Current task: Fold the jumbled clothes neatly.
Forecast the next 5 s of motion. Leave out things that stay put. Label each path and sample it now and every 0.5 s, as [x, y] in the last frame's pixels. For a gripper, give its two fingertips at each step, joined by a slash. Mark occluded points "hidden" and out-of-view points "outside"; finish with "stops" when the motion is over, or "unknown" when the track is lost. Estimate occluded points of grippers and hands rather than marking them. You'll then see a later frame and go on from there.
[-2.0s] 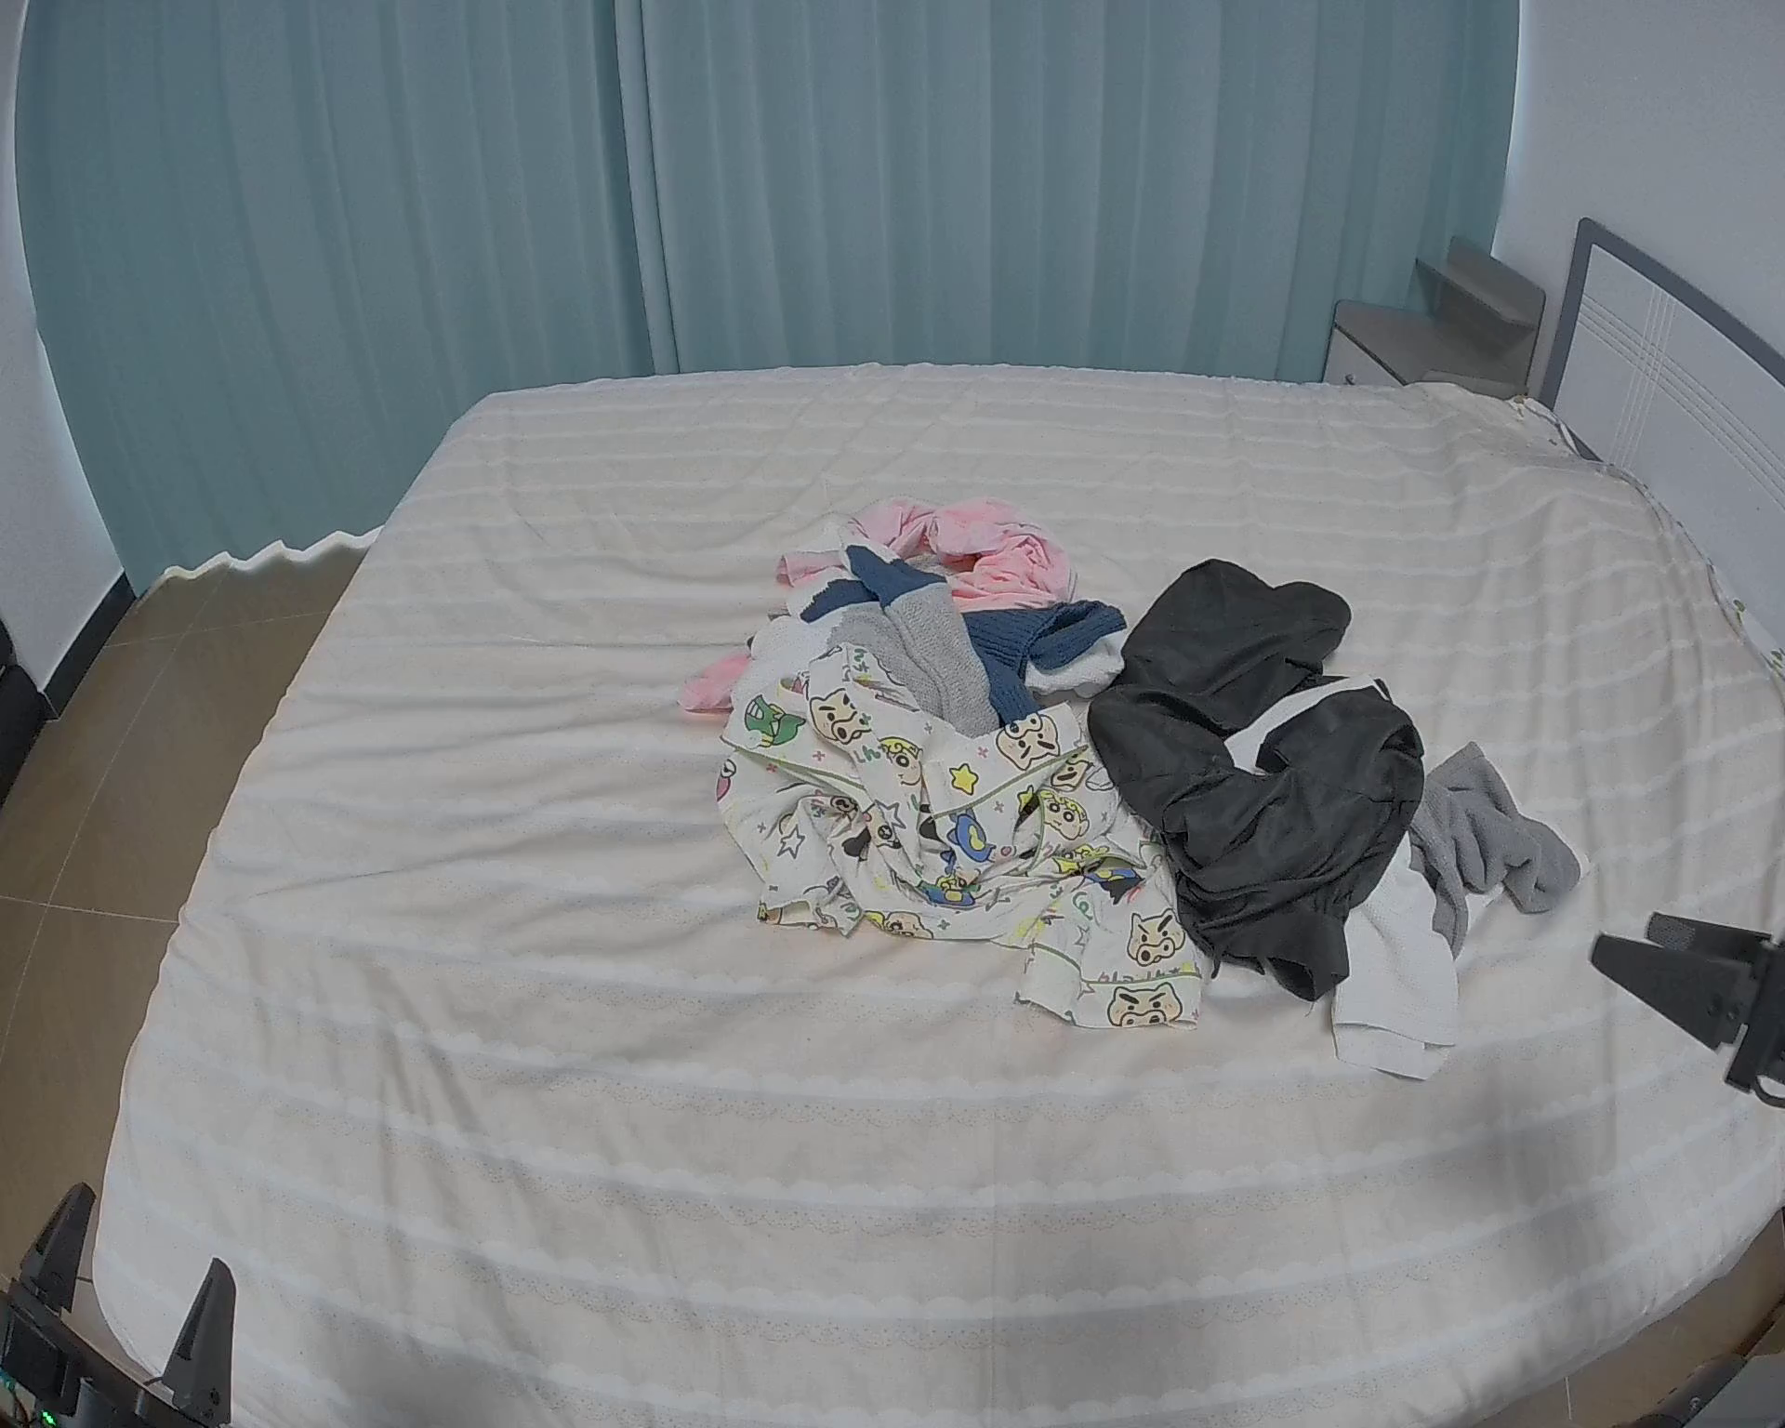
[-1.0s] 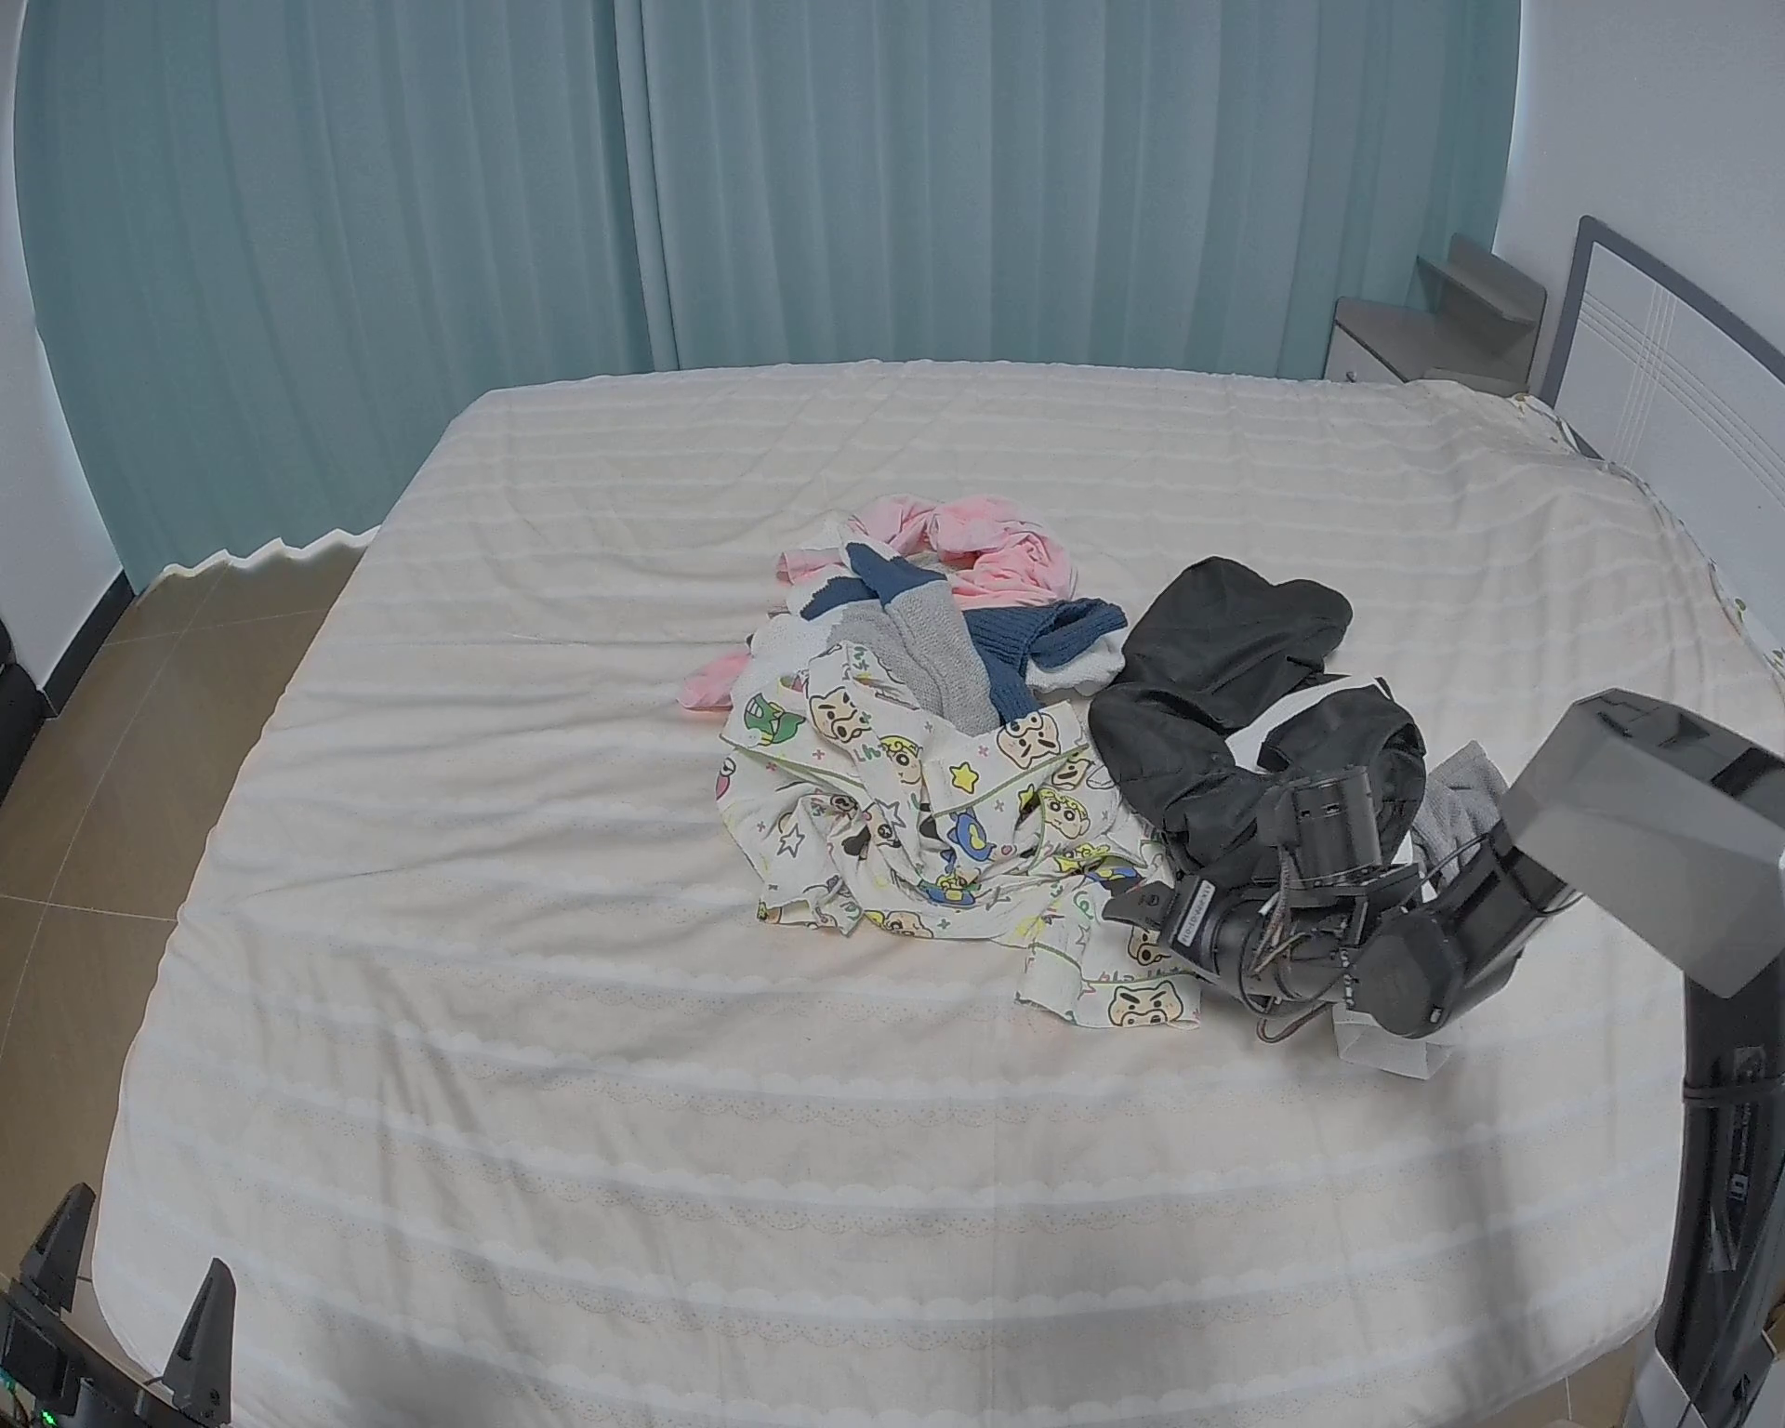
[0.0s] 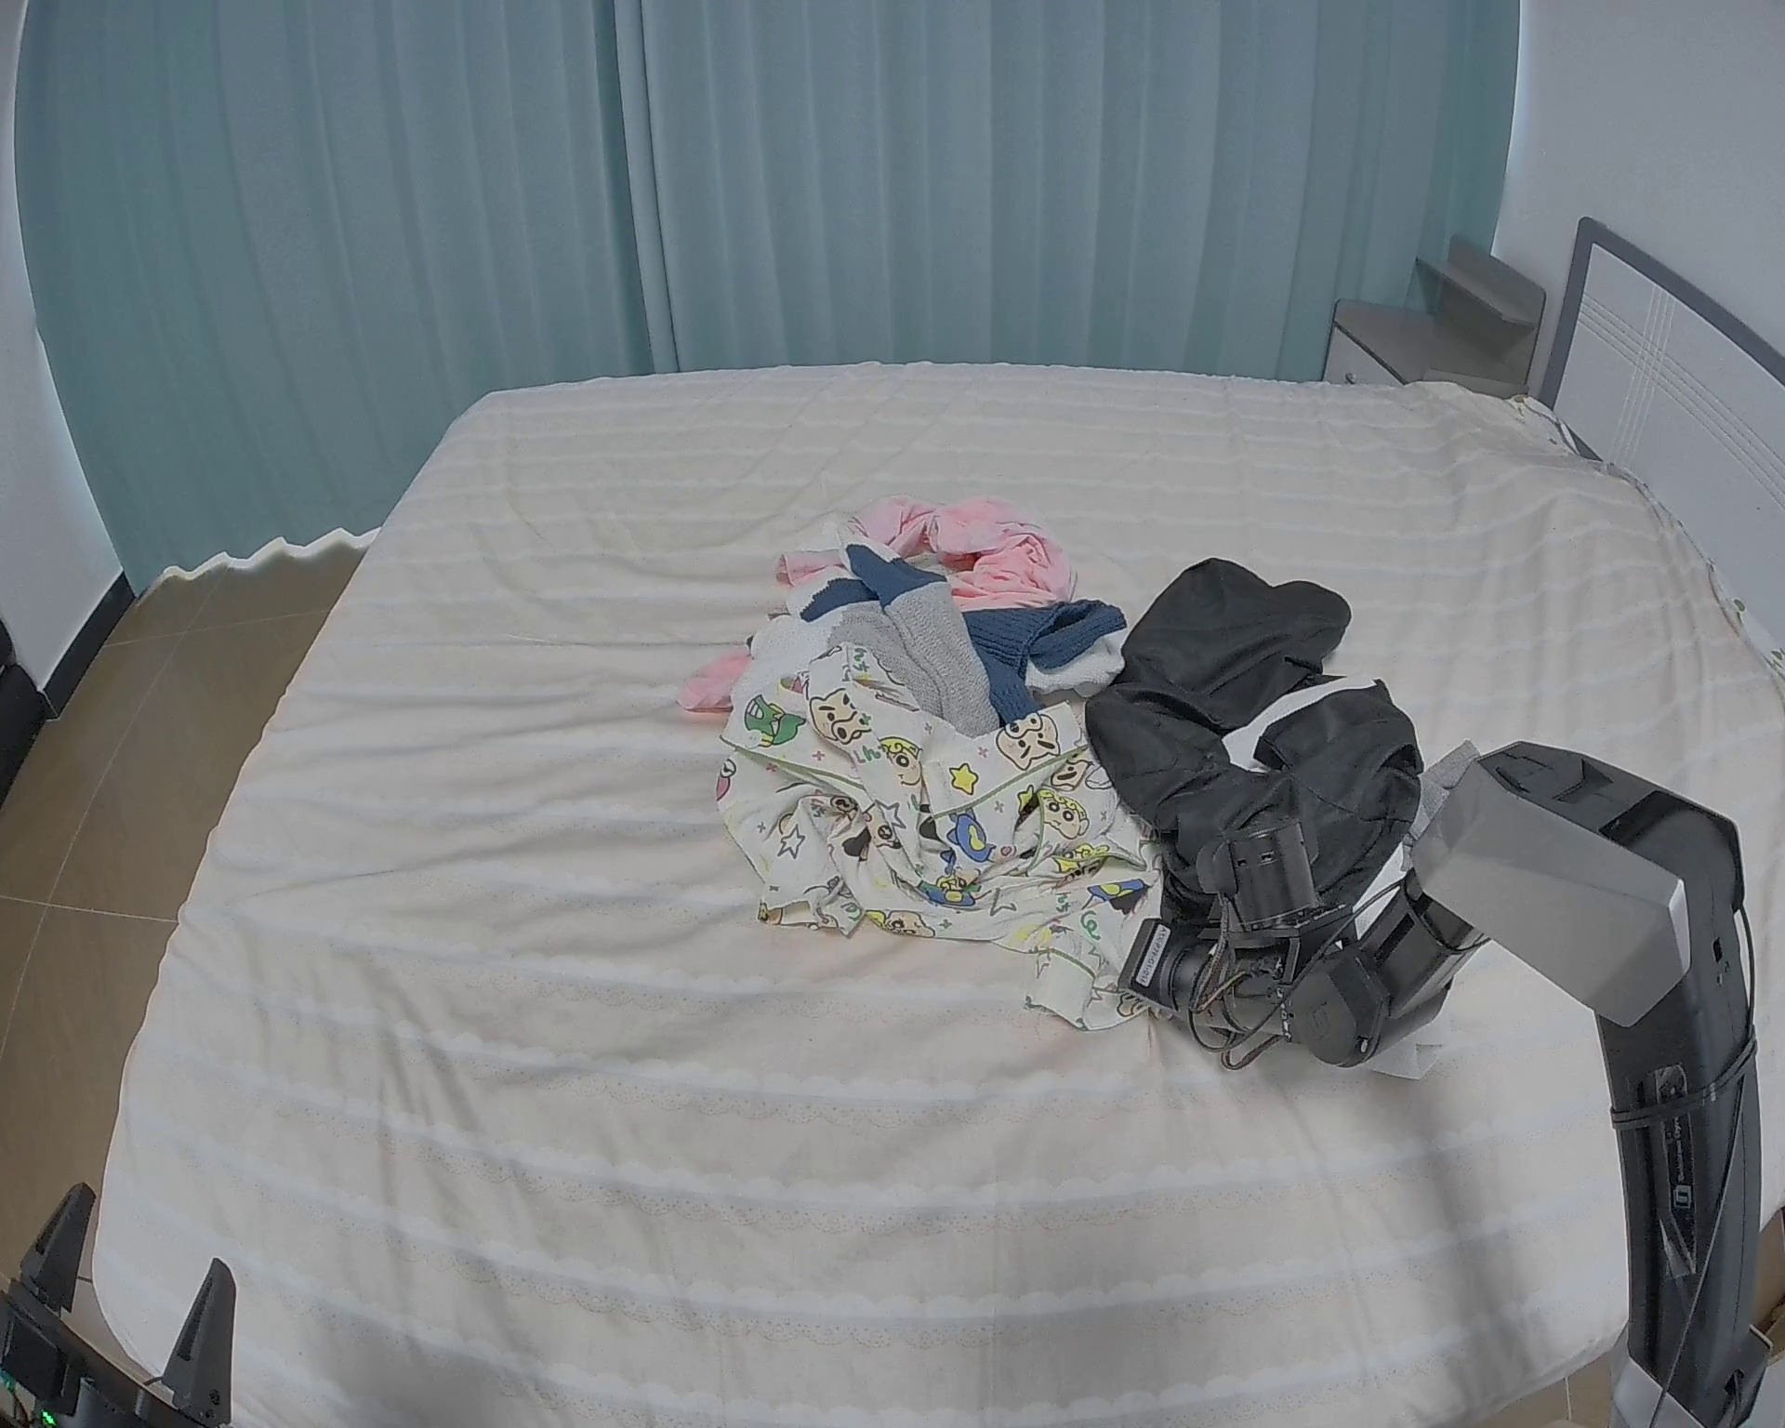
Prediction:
cartoon-print white pajama shirt: [954, 834] [964, 840] [987, 855] [1038, 882] [1168, 928] [1308, 882] [1283, 797] [1210, 697] [1085, 673] [982, 653] [1038, 658]
robot's left gripper: [87, 1199]/[213, 1272] [87, 1199]/[213, 1272] [87, 1198]/[214, 1273] [87, 1198]/[215, 1273] [88, 1194]/[224, 1281] [4, 1120]/[112, 1212] [129, 1048]/[242, 1289] [431, 1042]/[534, 1247] [708, 1132]/[831, 1305] [745, 1059]/[912, 1173] [791, 1014]/[970, 1082]
robot's right gripper: [1120, 966]/[1129, 970] [1156, 977]/[1164, 981] [1221, 1002]/[1228, 1005] [1316, 925]/[1323, 930] [1456, 771]/[1460, 774] [1586, 406]/[1583, 415] [1490, 182]/[1488, 196] outside outside outside outside

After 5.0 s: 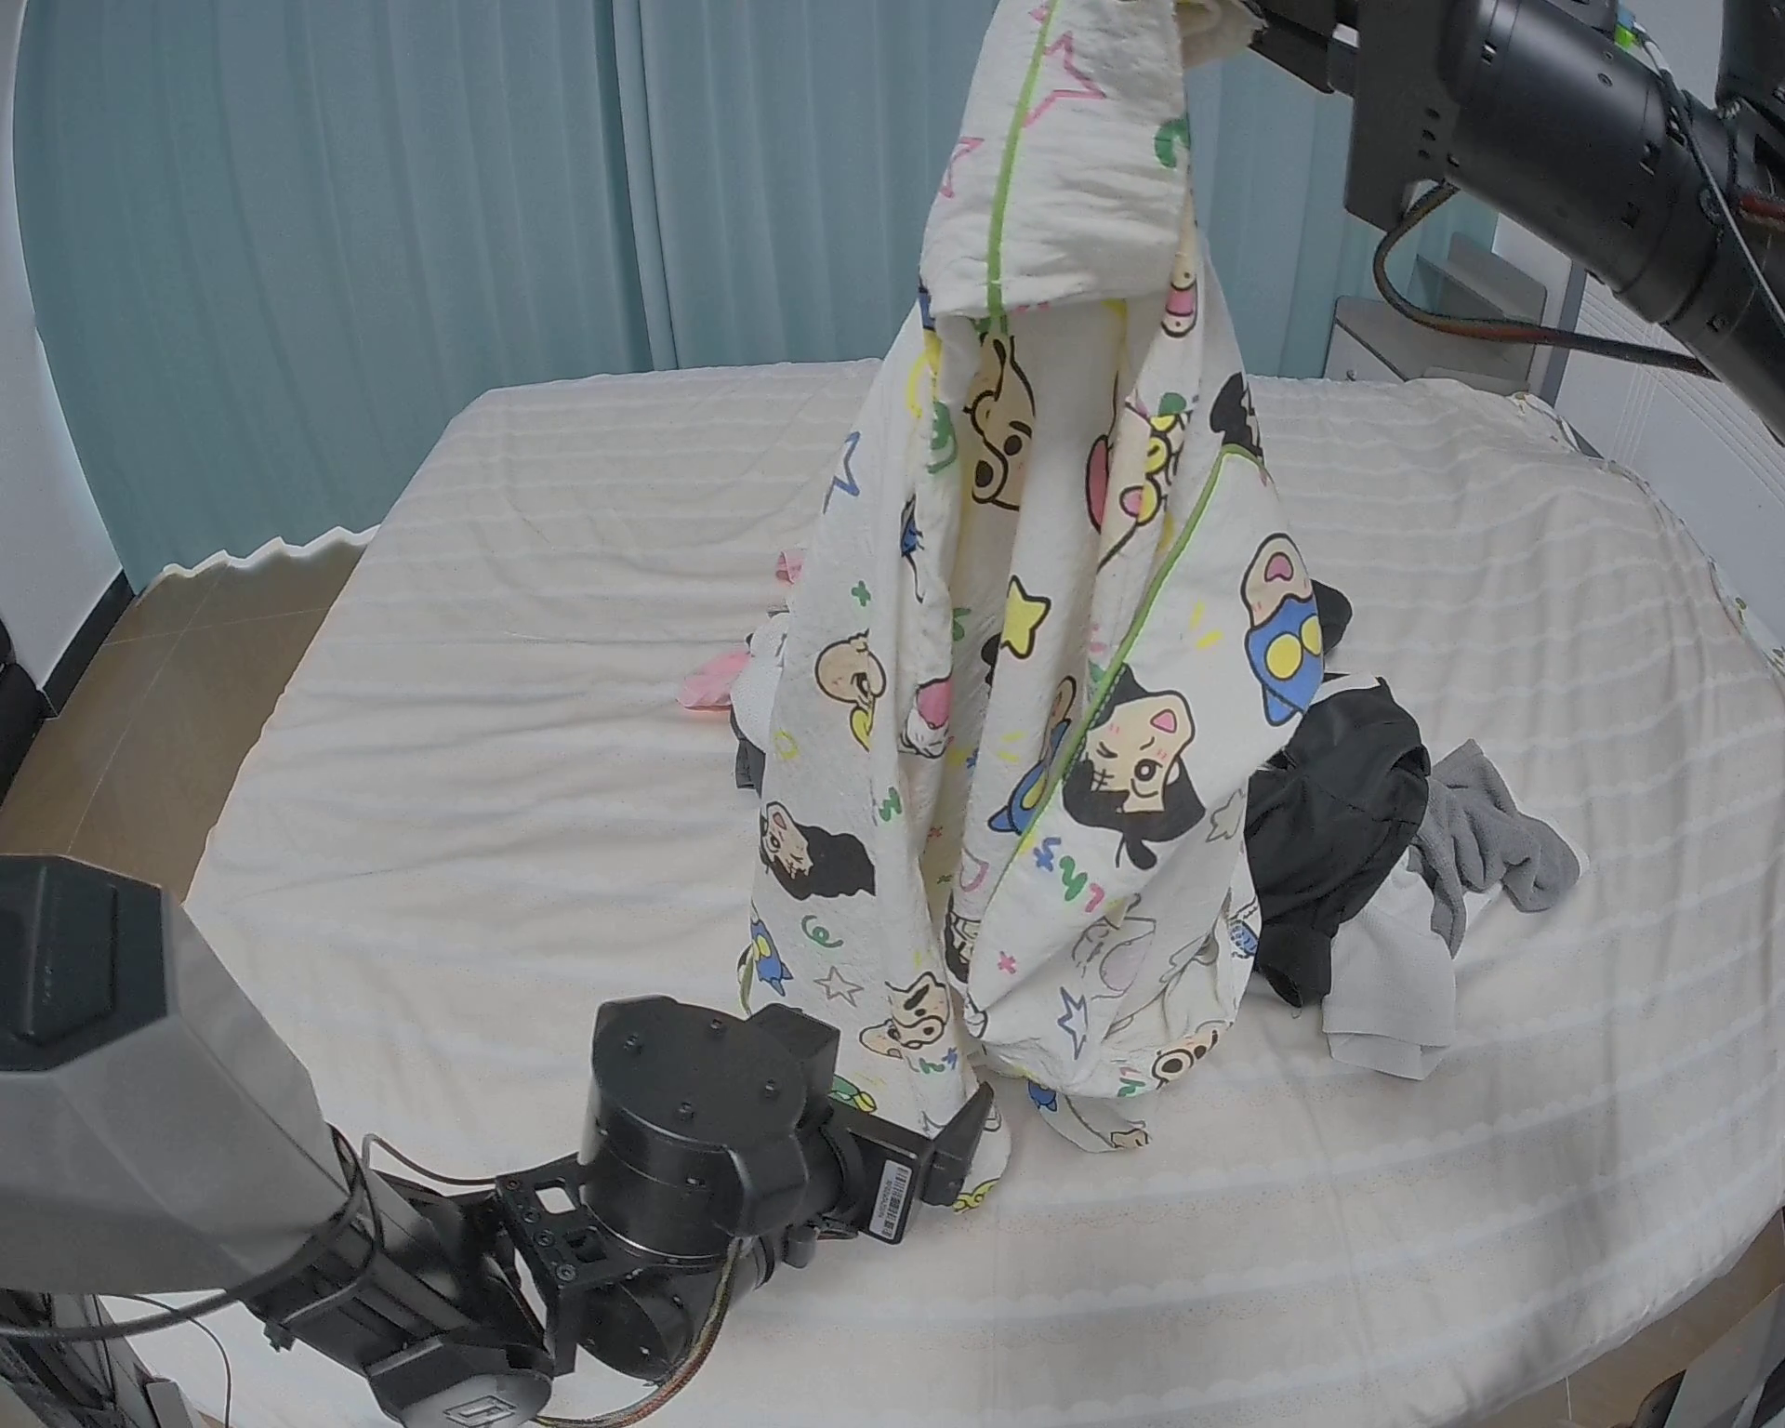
cartoon-print white pajama shirt: [1038, 658] [1060, 653] [1078, 682] [1129, 734] [1061, 726] [897, 618] [831, 601] [838, 638] [852, 665] [948, 697] [1263, 810]
robot's left gripper: [791, 1014]/[970, 1082] [849, 1001]/[1035, 1051] [924, 1052]/[932, 1054] [716, 874]/[724, 875] [411, 599]/[418, 597] [167, 259]/[172, 254] [114, 324]/[119, 319] [120, 388]/[126, 384] [115, 393]/[121, 389] [109, 401]/[114, 397] [112, 430]/[118, 427]
robot's right gripper: outside outside outside [1403, 147]/[1406, 160] [1499, 216]/[1501, 228] [1549, 167]/[1551, 180] [1545, 198]/[1546, 210] [1536, 216]/[1537, 228] [1534, 223]/[1535, 235] [1530, 211]/[1531, 224] [1522, 224]/[1523, 236]

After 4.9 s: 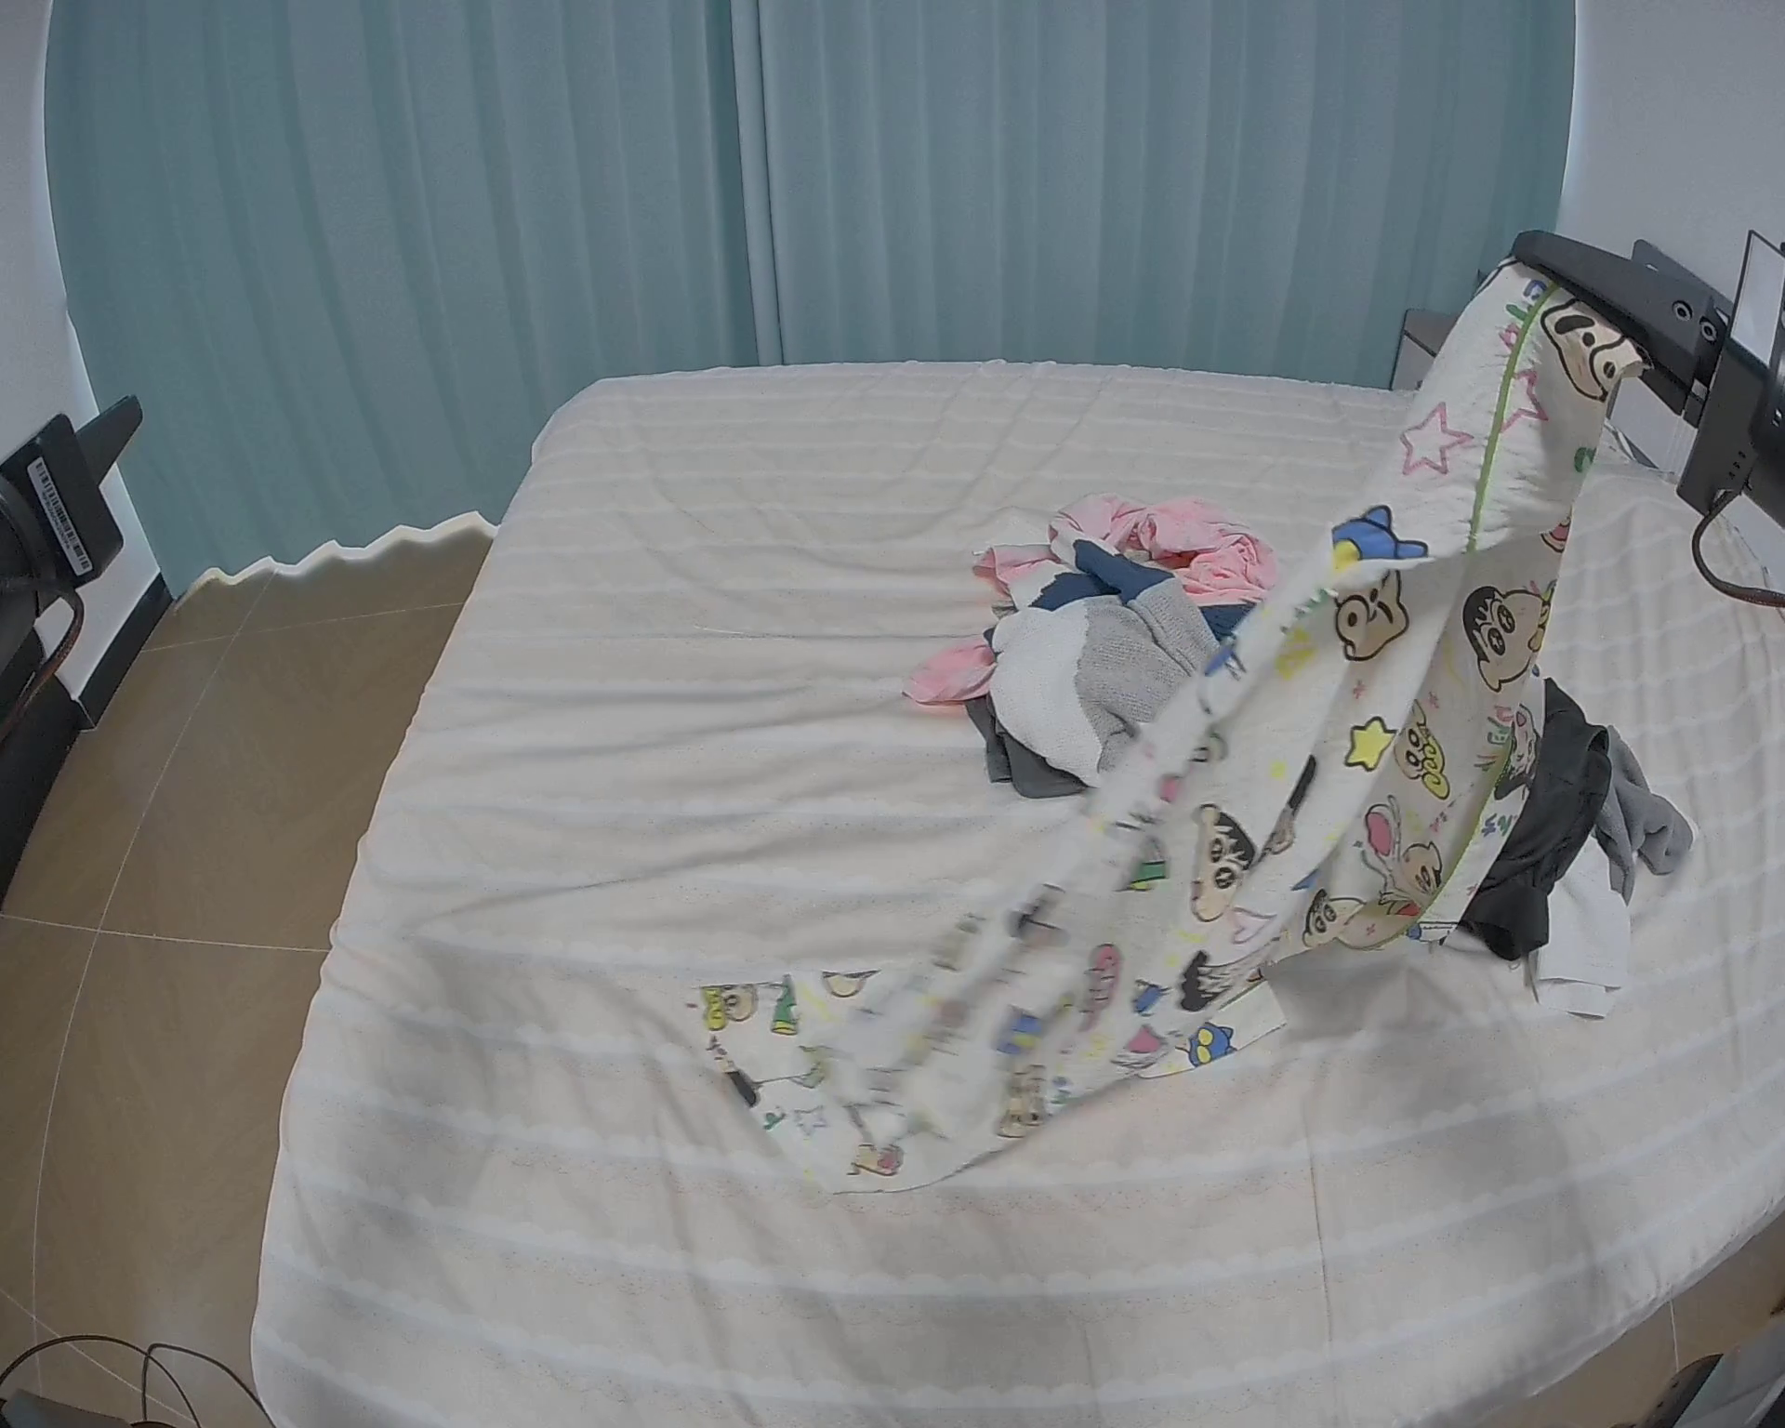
robot's left gripper: [109, 416]/[114, 412] [168, 538]/[174, 535] [438, 856]/[444, 857] [669, 1052]/[729, 1064] [825, 1047]/[982, 1098] [907, 1030]/[1047, 1097] [949, 1037]/[1077, 1102] [978, 1041]/[1093, 1104] [1036, 1054]/[1072, 1078] [1030, 1049]/[1034, 1051] [991, 1057]/[1067, 1093]
robot's right gripper: [1526, 218]/[1527, 230] [1504, 224]/[1505, 236] [1467, 188]/[1468, 201] [1438, 203]/[1439, 217] [1409, 214]/[1411, 227] [1392, 211]/[1394, 225] [1395, 211]/[1397, 225] [1400, 206]/[1401, 220] [1411, 199]/[1412, 213] [1440, 192]/[1441, 206] [1471, 172]/[1471, 187]

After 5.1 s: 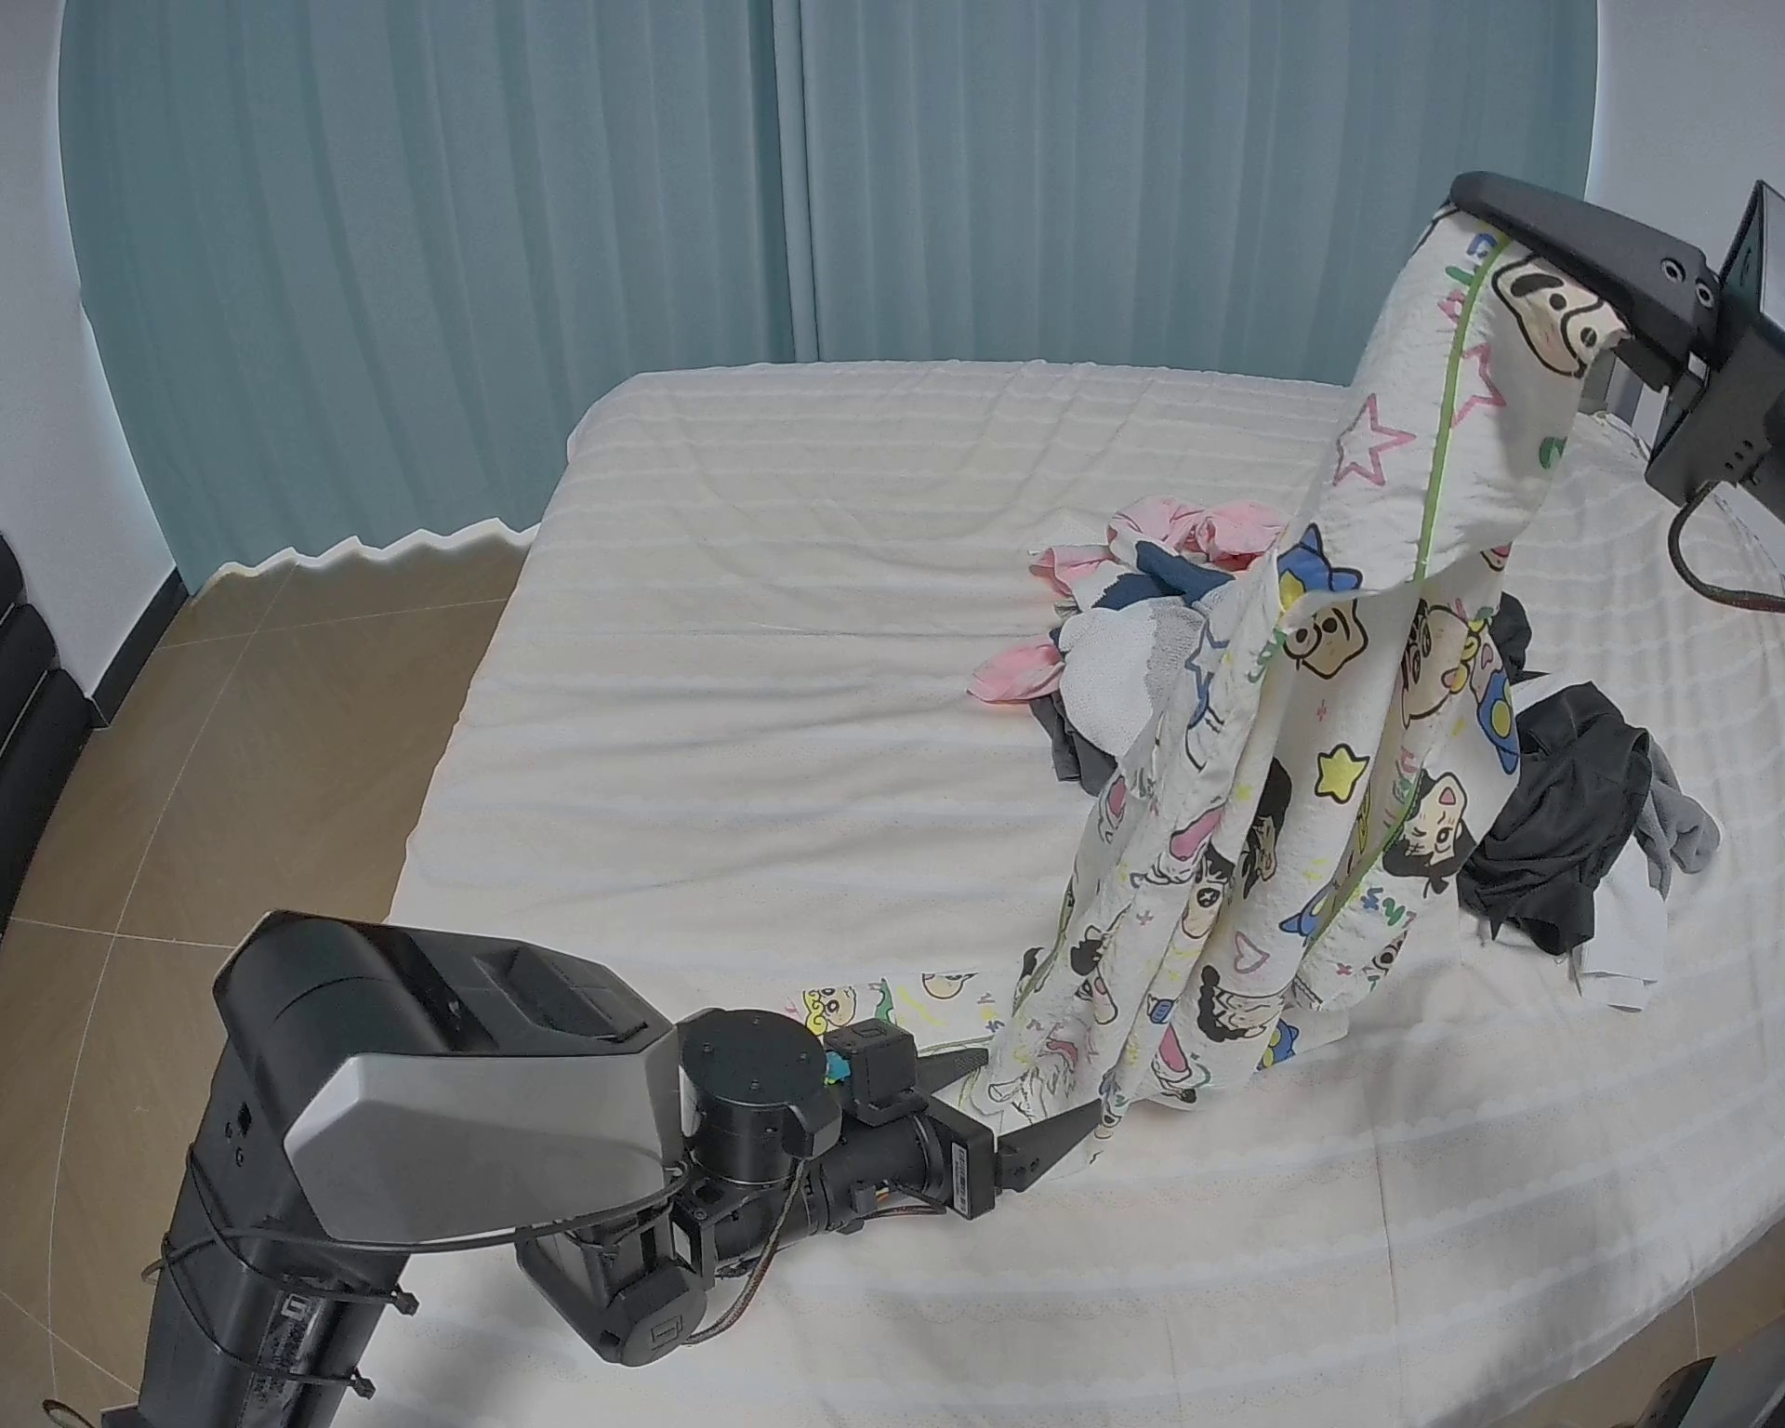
cartoon-print white pajama shirt: [1266, 792] [1261, 725] [1255, 714] [1264, 719] [1266, 721] [1266, 724] [1264, 734] [1217, 794] [1068, 757] [954, 506] [912, 367]
robot's left gripper: [981, 1047]/[1088, 1096] [917, 980]/[1036, 1037] [859, 933]/[964, 985] [841, 933]/[933, 991] [887, 923]/[974, 981] [951, 999]/[1035, 1060] [968, 1015]/[972, 1018] [810, 839]/[815, 840] [640, 561]/[645, 559] [520, 178]/[526, 174] [432, 67]/[437, 62]
robot's right gripper: [1468, 151]/[1467, 166] [1423, 40]/[1421, 59] [1422, 19]/[1421, 38] [1431, 23]/[1430, 41] [1424, 33]/[1423, 52] [1416, 43]/[1415, 62] [1426, 57]/[1425, 76] [1428, 161]/[1429, 175] [1337, 178]/[1342, 189] outside/[1333, 0] outside

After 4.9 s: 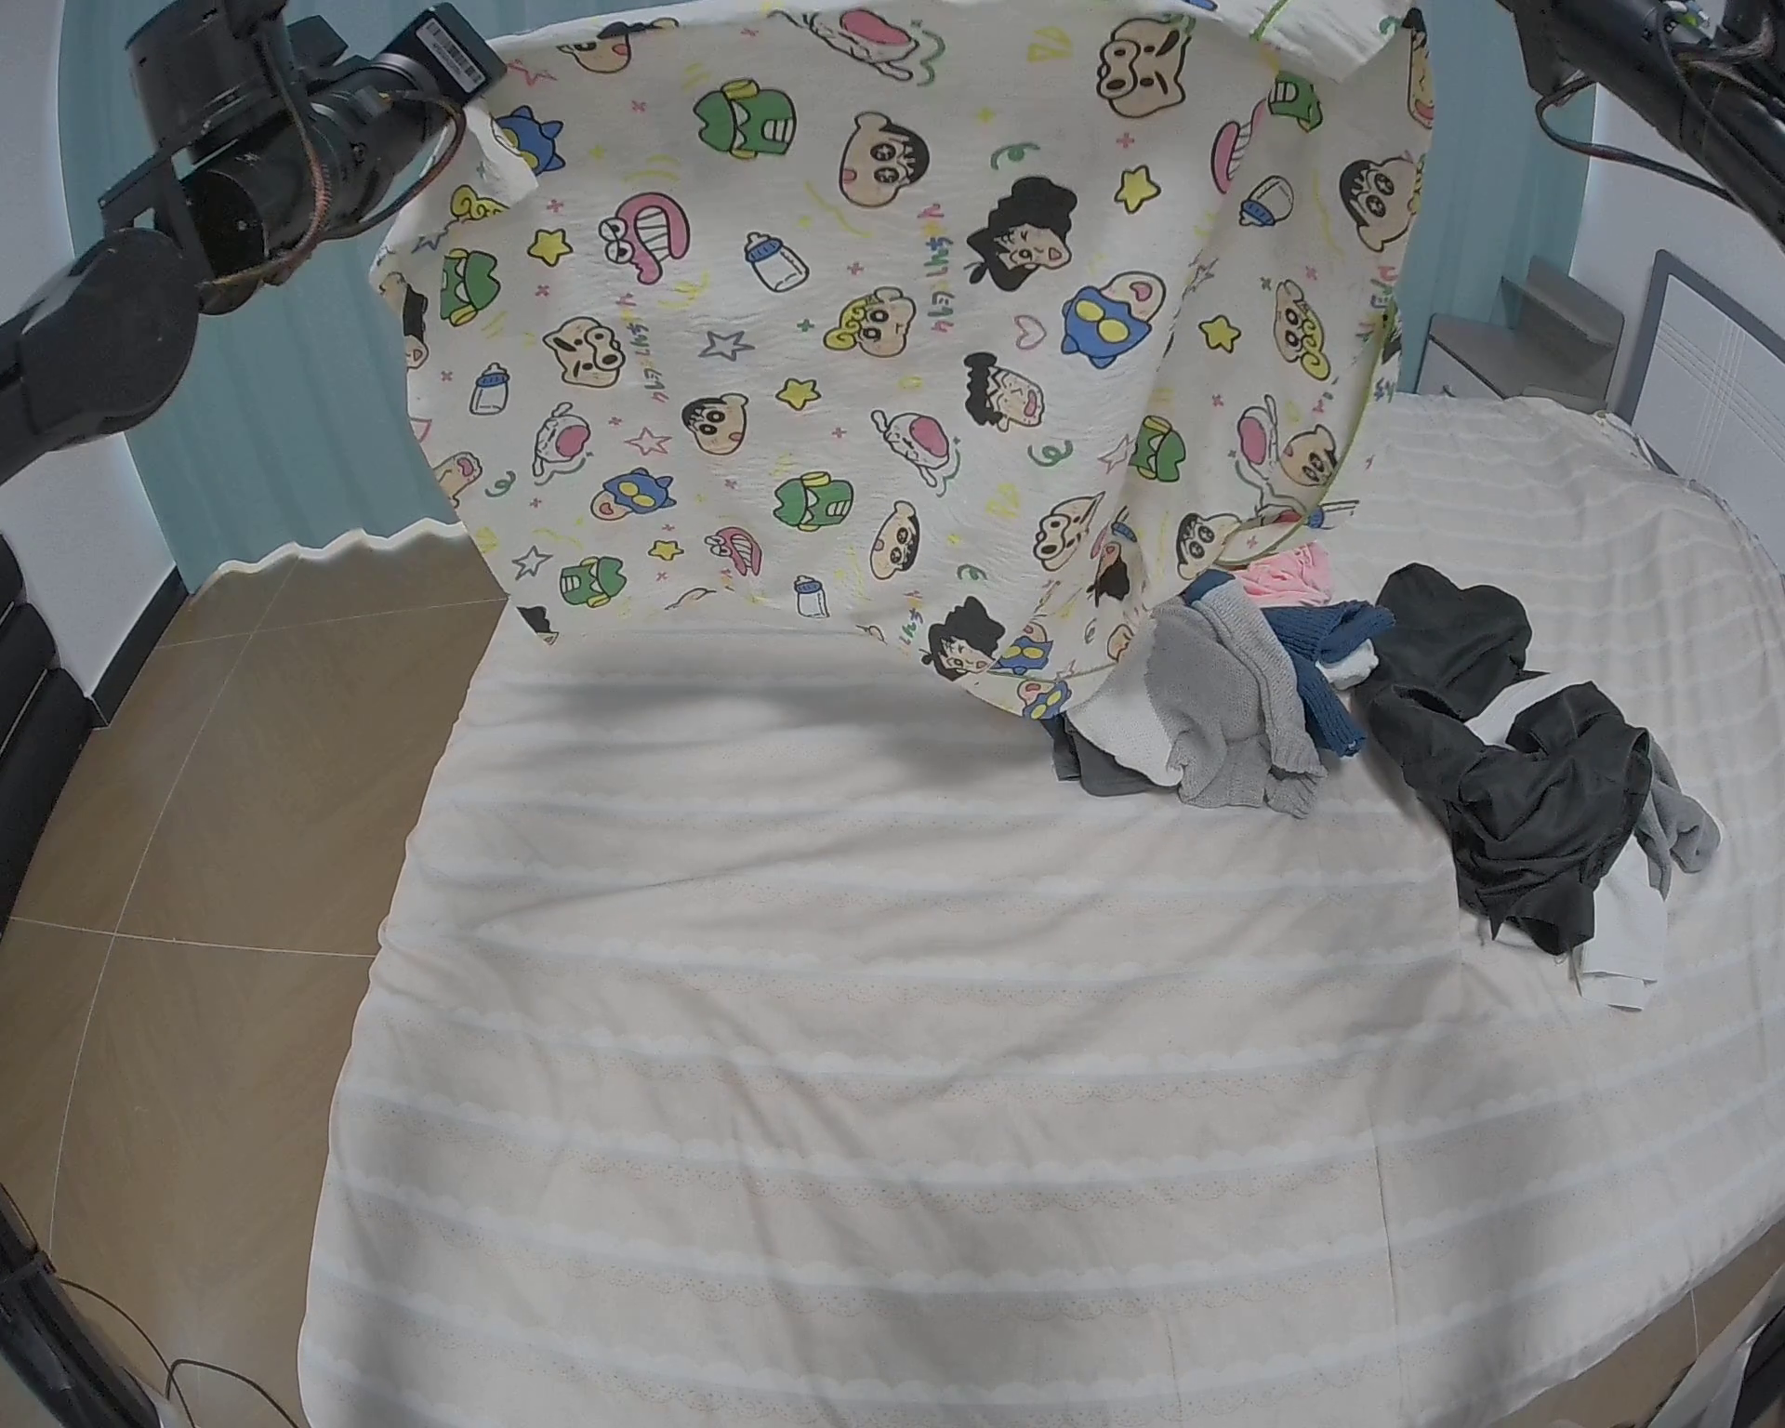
cartoon-print white pajama shirt: [909, 324] [930, 573] [959, 917] [900, 1093] [865, 1200] stops
robot's left gripper: [440, 67]/[446, 62] [428, 301]/[433, 297] [406, 833]/[412, 832] [386, 1334]/[391, 1337] outside [327, 1270]/[438, 1330] [365, 1063]/[475, 1051] [445, 876]/[542, 811] [444, 932]/[541, 882] [455, 963]/[553, 927] [470, 971]/[560, 938]
robot's right gripper: outside [1365, 154]/[1369, 166] [1428, 809]/[1431, 812] [1422, 1389]/[1426, 1383] outside [1397, 1420]/[1447, 1339] [1312, 1146]/[1383, 1132] [1145, 873]/[1245, 934] [1108, 857]/[1198, 927] [1100, 871]/[1191, 938] [1086, 875]/[1176, 937]

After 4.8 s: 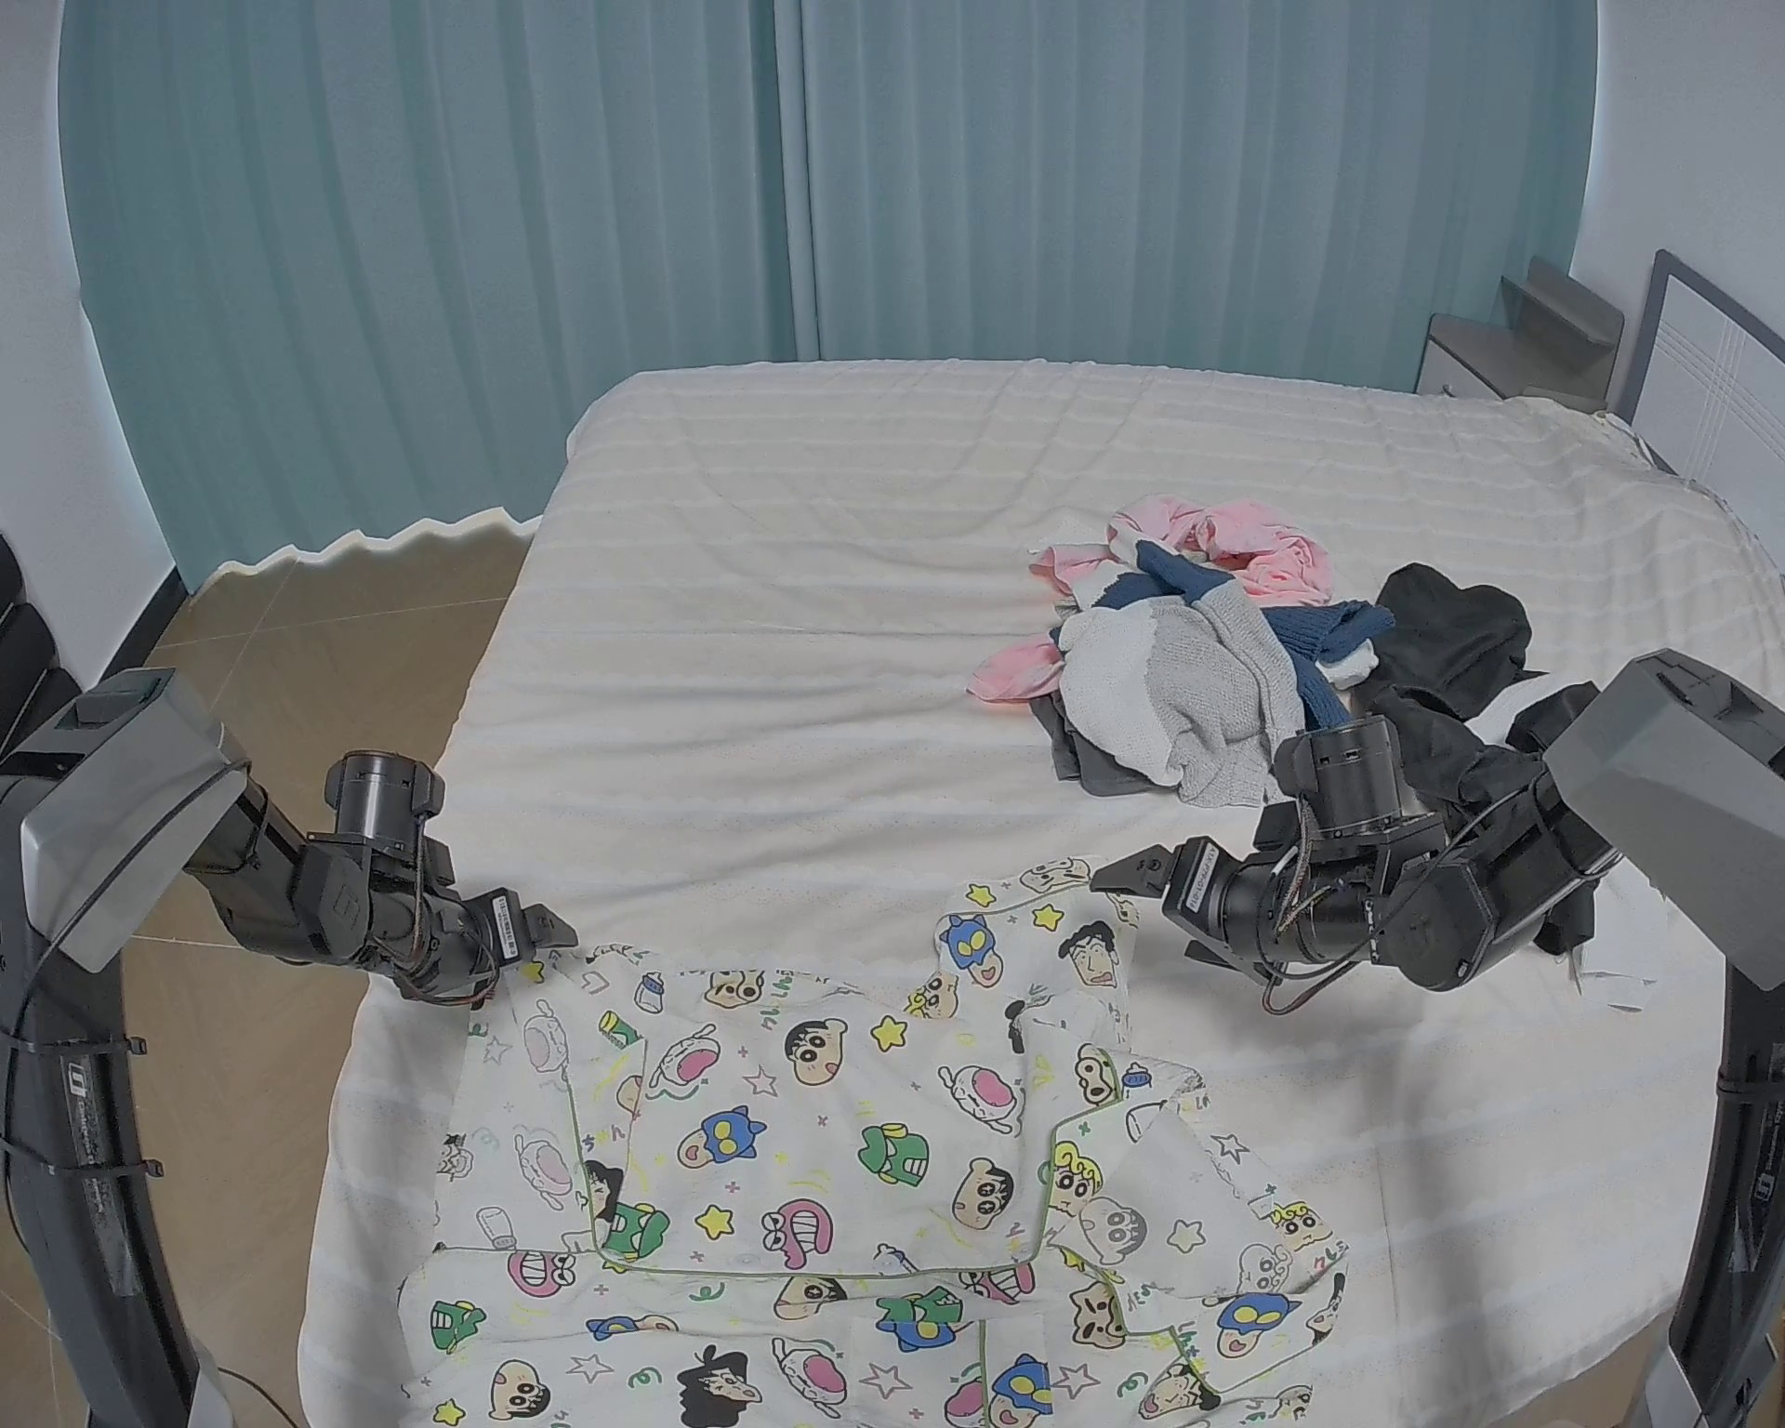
cartoon-print white pajama shirt: [865, 1205] [865, 1205] [865, 1205] [864, 1193] [858, 1187] [853, 1183] [853, 1183] [853, 1138] [856, 1109] [859, 1088] [859, 1088]
robot's left gripper: [464, 971]/[561, 936] [524, 971]/[530, 969] [517, 942]/[521, 939] [494, 862]/[498, 860] [471, 802]/[475, 799] [475, 822]/[479, 820] [477, 839]/[481, 836] [458, 797]/[463, 795] [454, 738]/[458, 735] [412, 767]/[493, 709] [399, 847]/[489, 786]
robot's right gripper: [1094, 870]/[1184, 934] [1061, 897]/[1152, 954] [1078, 911]/[1092, 918] [1111, 768]/[1116, 771] [1127, 776]/[1132, 779] [1044, 855]/[1144, 889] [1039, 909]/[1071, 917] [1067, 771]/[1072, 772] [1074, 662]/[1079, 663] [1045, 668]/[1136, 706] [1137, 728]/[1232, 788]

